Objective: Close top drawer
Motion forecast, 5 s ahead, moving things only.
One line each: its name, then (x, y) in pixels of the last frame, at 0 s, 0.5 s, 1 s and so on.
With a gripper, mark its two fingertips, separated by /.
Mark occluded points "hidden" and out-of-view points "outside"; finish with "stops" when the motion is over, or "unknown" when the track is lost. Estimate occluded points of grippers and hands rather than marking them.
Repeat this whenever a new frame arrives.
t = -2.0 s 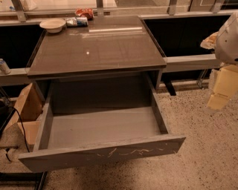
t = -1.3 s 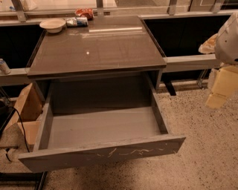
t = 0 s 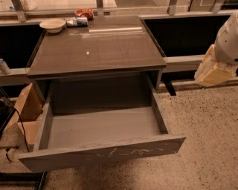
robot gripper: (195, 77)/(197, 82) (196, 88)/(197, 93) (192, 106)/(193, 110) (189, 113)/(190, 117) (193, 130)/(193, 135) (198, 150)/(197, 156) (196, 166)/(195, 171) (189, 168)/(188, 173) (182, 167)/(181, 172) (175, 163)/(173, 168) (168, 159)/(167, 163)

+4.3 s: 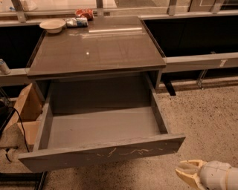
grey top drawer: (102, 117) (102, 117) (102, 117) (102, 117) (102, 117) (102, 117) (102, 116) (102, 113) (102, 110) (101, 107) (101, 103)
robot gripper: (177, 165)/(176, 170) (171, 160)/(169, 165) (164, 156)/(162, 160) (159, 152)/(158, 156) (159, 150)/(157, 154) (159, 149)/(157, 152) (156, 146)/(155, 150) (153, 144)/(152, 147) (149, 141)/(148, 144) (146, 136)/(144, 139) (142, 130)/(141, 132)

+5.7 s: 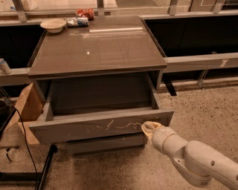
grey top drawer: (101, 98) (101, 97) (100, 96) (100, 93) (100, 90) stops
robot gripper: (143, 124)/(142, 127) (143, 123)/(141, 126) (142, 120)/(141, 123) (139, 117)/(138, 120) (137, 114)/(136, 117) (134, 113)/(133, 116) (132, 112)/(131, 115) (128, 114)/(127, 118) (124, 115)/(124, 119) stops

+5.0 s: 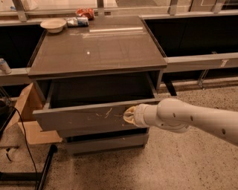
grey top drawer: (100, 90) (100, 88) (100, 85) (99, 83) (99, 81) stops
robot gripper: (124, 114)/(123, 118) (123, 112)/(122, 116) (122, 109)/(121, 112) (120, 106)/(120, 109) (118, 103)/(118, 106) (117, 101)/(117, 104) (116, 101)/(116, 104) (119, 104)/(119, 108) (120, 108)/(120, 112) (120, 110)/(120, 114) (120, 110)/(120, 114)

